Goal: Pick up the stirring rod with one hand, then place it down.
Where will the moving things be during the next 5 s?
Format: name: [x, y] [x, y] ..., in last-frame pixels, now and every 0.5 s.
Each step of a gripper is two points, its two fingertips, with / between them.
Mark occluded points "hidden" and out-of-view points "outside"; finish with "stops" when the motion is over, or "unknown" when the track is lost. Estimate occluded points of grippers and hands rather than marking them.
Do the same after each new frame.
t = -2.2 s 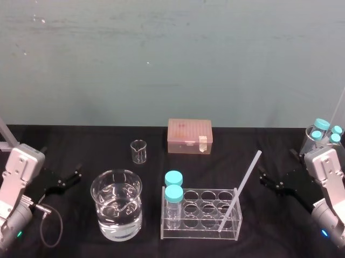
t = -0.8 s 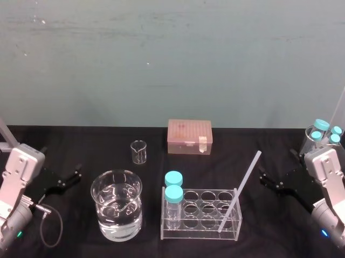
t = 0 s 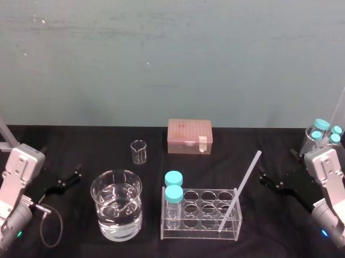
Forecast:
robot's right gripper: [259, 166]/[288, 151] [277, 130]/[310, 116] [269, 140]/[285, 131] [249, 164]/[266, 160] [236, 172]/[253, 167] [234, 165]/[251, 159] [231, 168]/[248, 162] [231, 168]/[248, 163] [234, 166]/[245, 163] [239, 166]/[243, 165] [241, 164]/[242, 164]

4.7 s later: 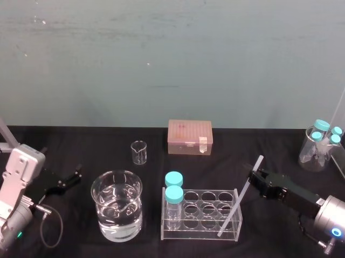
white stirring rod: [240, 196] [238, 180] [236, 149] [236, 118] [233, 113] [231, 110] stops
robot's right gripper: [241, 166]/[243, 166] [237, 155]/[239, 154] [228, 121]/[230, 119] [229, 89]/[231, 87] [226, 83]/[228, 82] [222, 86]/[224, 85] stops

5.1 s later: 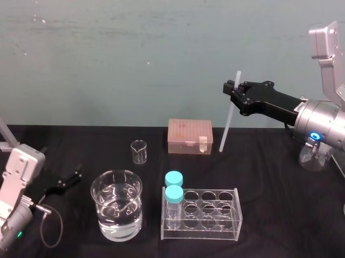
white stirring rod: [230, 111] [227, 111] [227, 111] [233, 111] [239, 110] [242, 121] [242, 147] [240, 171] [237, 182] [234, 191] [233, 193]
robot's right gripper: [223, 85]/[225, 84] [223, 85]/[225, 84] [223, 85]/[225, 84] [223, 85]/[225, 84] [232, 75]/[234, 73] [243, 102]/[245, 100] [240, 136]/[241, 134] [230, 146]/[231, 144] [227, 160]/[229, 158] [223, 169]/[224, 167] [222, 171]/[223, 168]

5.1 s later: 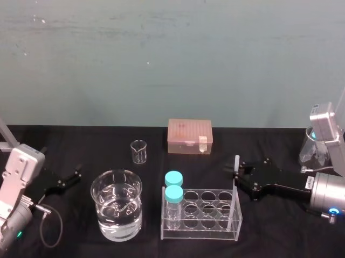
robot's right gripper: [222, 170]/[223, 168] [219, 172]/[223, 165] [215, 178]/[226, 159] [214, 181]/[228, 157] [214, 181]/[228, 157] [216, 117]/[235, 92] [249, 85]/[282, 71] [258, 100]/[292, 94] [258, 109]/[290, 105] stops

